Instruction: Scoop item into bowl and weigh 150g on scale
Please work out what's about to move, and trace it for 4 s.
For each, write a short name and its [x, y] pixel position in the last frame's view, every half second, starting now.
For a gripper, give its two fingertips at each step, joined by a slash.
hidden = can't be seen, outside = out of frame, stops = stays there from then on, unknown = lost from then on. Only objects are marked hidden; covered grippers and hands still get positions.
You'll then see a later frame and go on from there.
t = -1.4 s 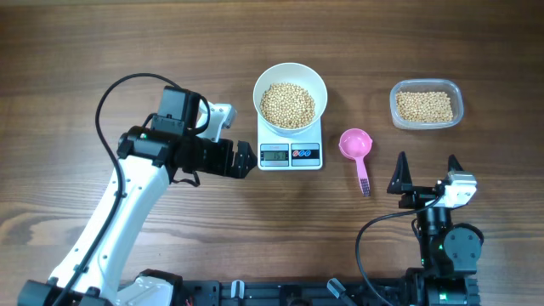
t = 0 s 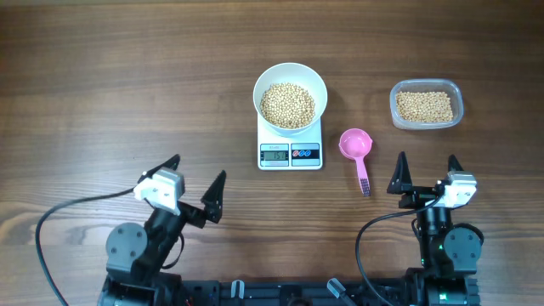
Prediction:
robot's left gripper: [180, 155]/[224, 171] [155, 150]/[202, 160] [157, 157]/[201, 163] [156, 161]/[199, 164] [146, 161]/[192, 163] stops

